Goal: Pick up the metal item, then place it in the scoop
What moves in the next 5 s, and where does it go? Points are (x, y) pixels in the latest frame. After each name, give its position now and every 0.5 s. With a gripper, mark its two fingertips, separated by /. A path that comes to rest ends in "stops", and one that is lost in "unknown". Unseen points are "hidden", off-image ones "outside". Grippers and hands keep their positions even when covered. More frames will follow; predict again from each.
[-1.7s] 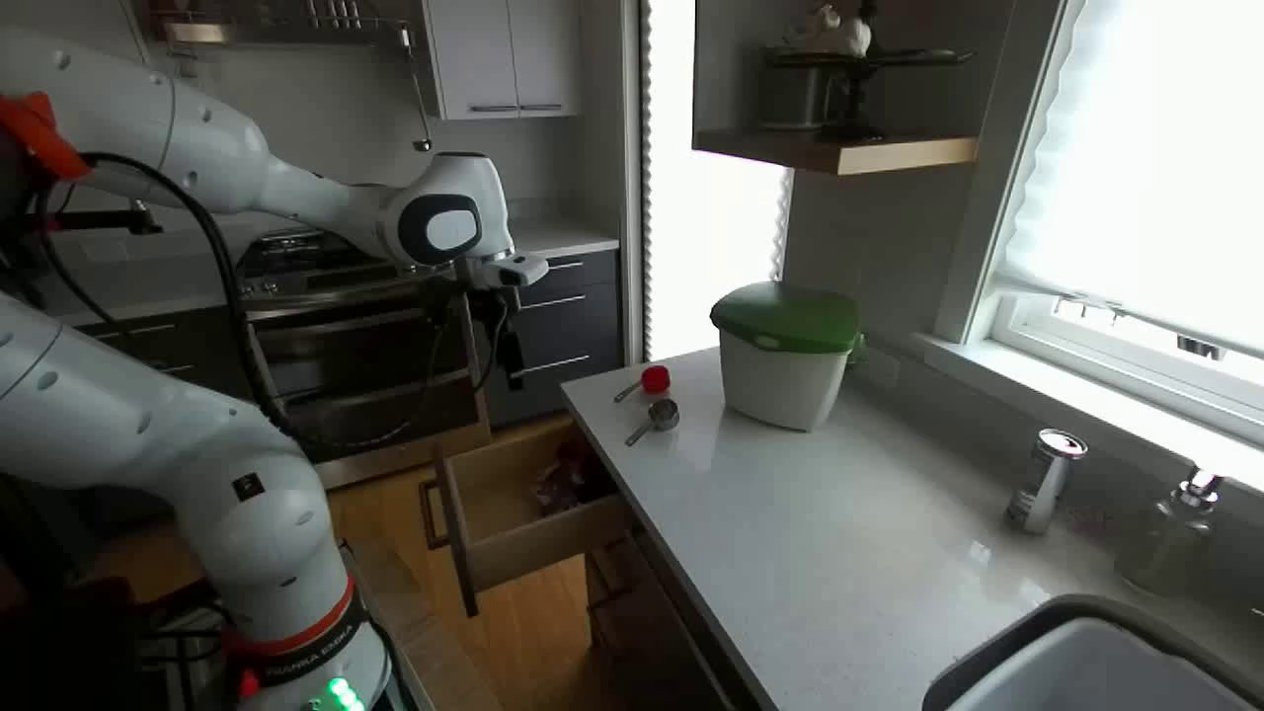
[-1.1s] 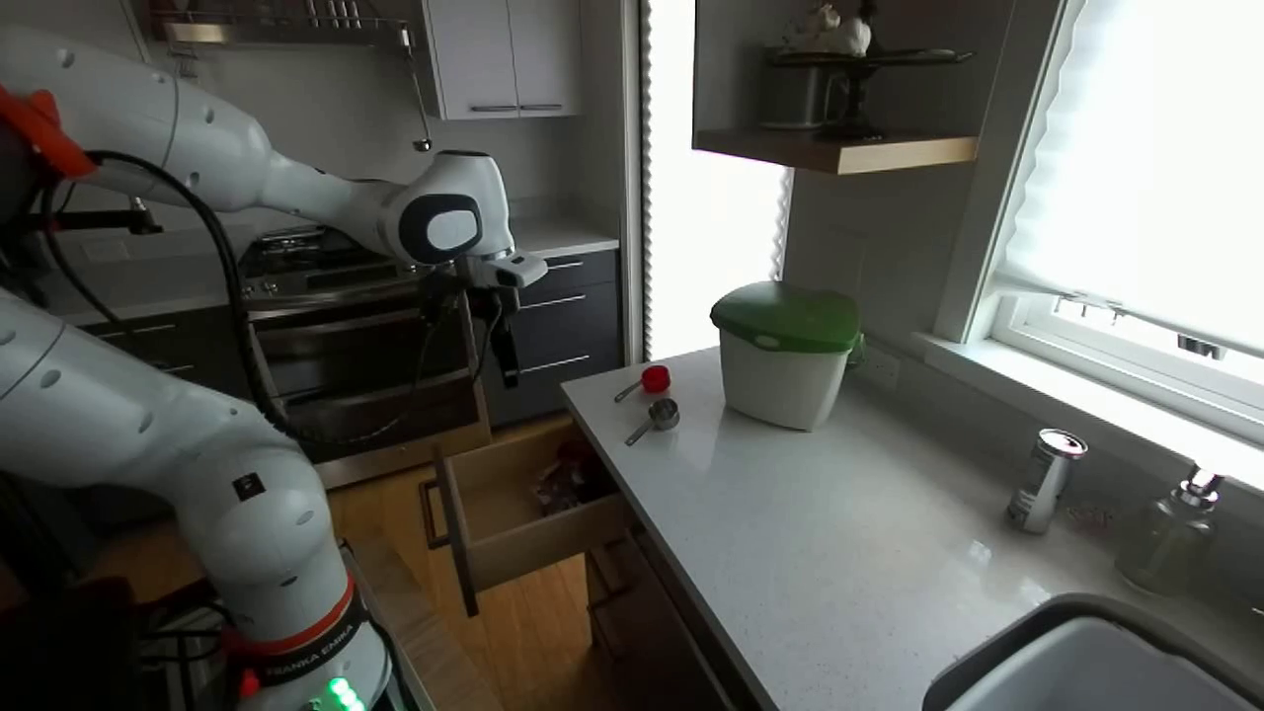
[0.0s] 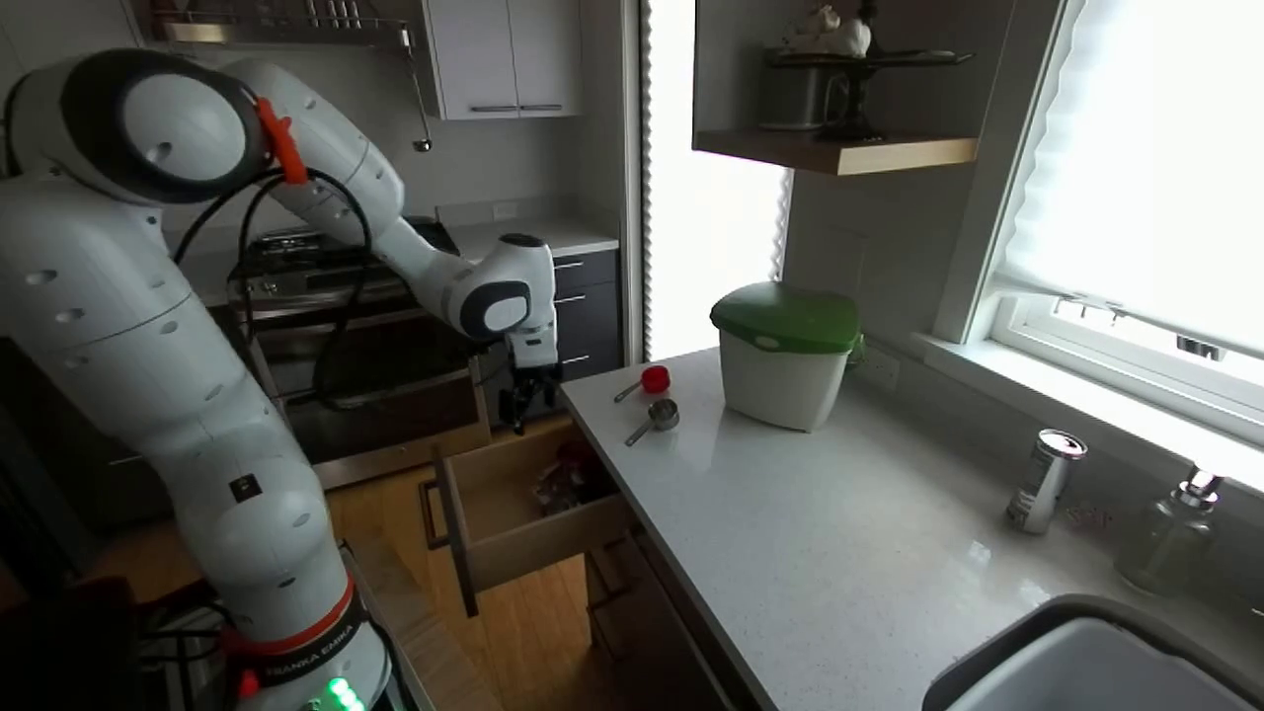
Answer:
small metal measuring cup: (551, 496) (551, 496) (551, 496) (551, 496) (551, 496) (551, 496) (551, 496) (551, 496) (548, 507) (525, 503) (529, 468)
gripper: (523, 433)/(551, 407) (531, 461)/(567, 441) (532, 457)/(568, 436) (526, 468)/(562, 448) (528, 485)/(564, 465) (527, 496)/(563, 474) (526, 502)/(559, 481) (537, 503)/(550, 494) (538, 508)/(546, 503) (511, 505)/(518, 499) (498, 471)/(503, 464)

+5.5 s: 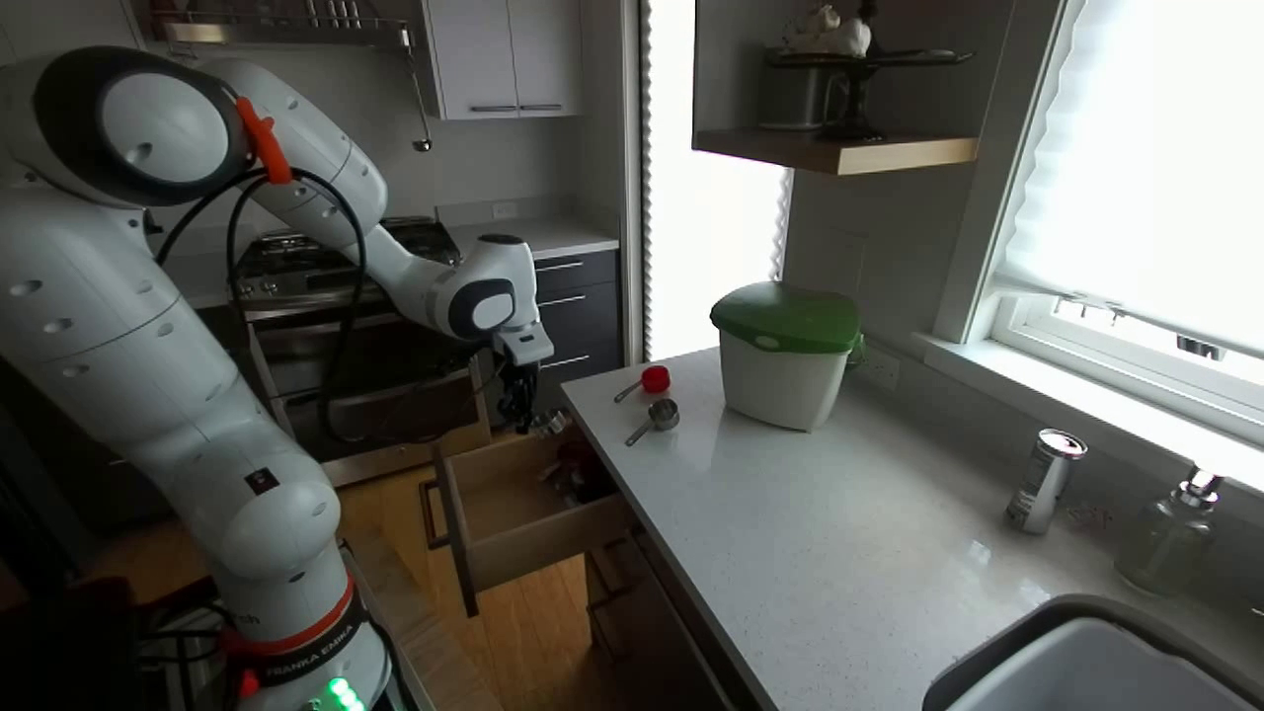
small metal measuring cup: (549, 425) (555, 414) (567, 406) (604, 395) (638, 397) (651, 403) (653, 406) (654, 409) stops
gripper: (524, 433)/(528, 427) (526, 431)/(530, 425) (545, 417)/(547, 411) (591, 407)/(589, 401) (632, 413)/(627, 409) (644, 418)/(638, 414) (646, 422)/(640, 418) (649, 426)/(643, 422) (652, 428)/(645, 424) (658, 429)/(636, 416) (659, 425)/(634, 411)

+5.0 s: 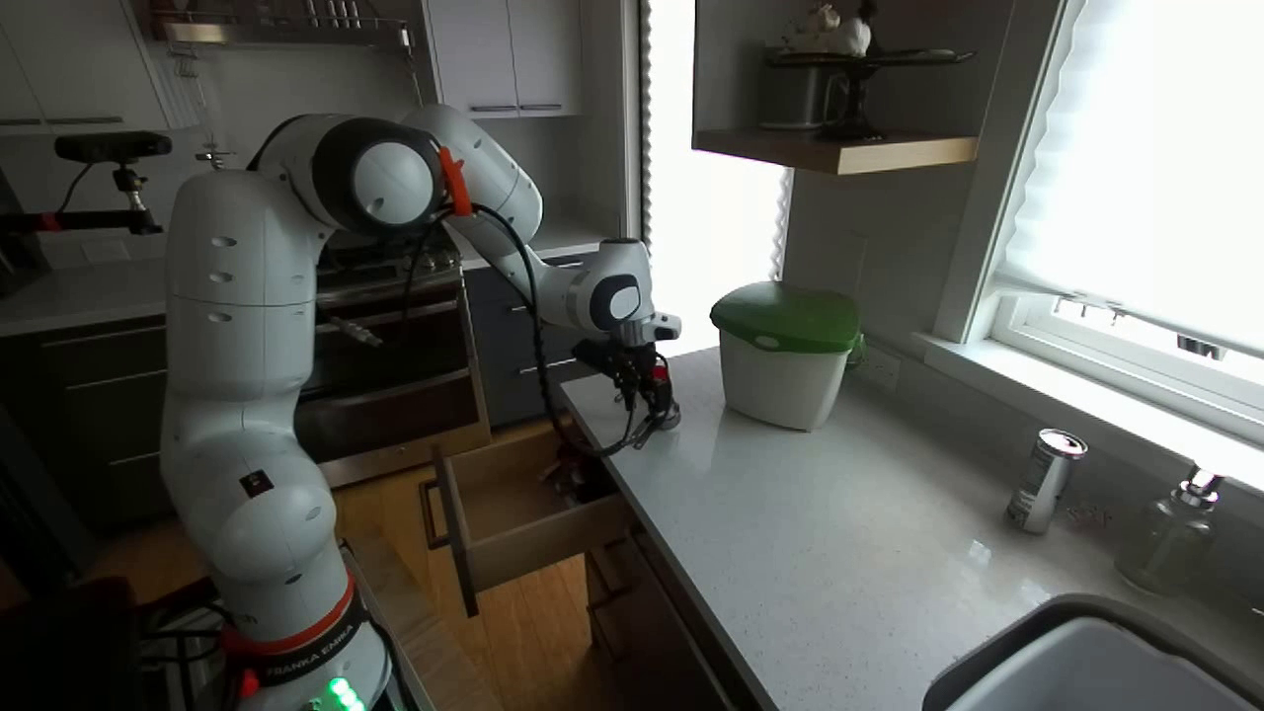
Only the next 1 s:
gripper: (659, 425)/(634, 411) (634, 408)/(613, 391) (563, 392)/(555, 369)

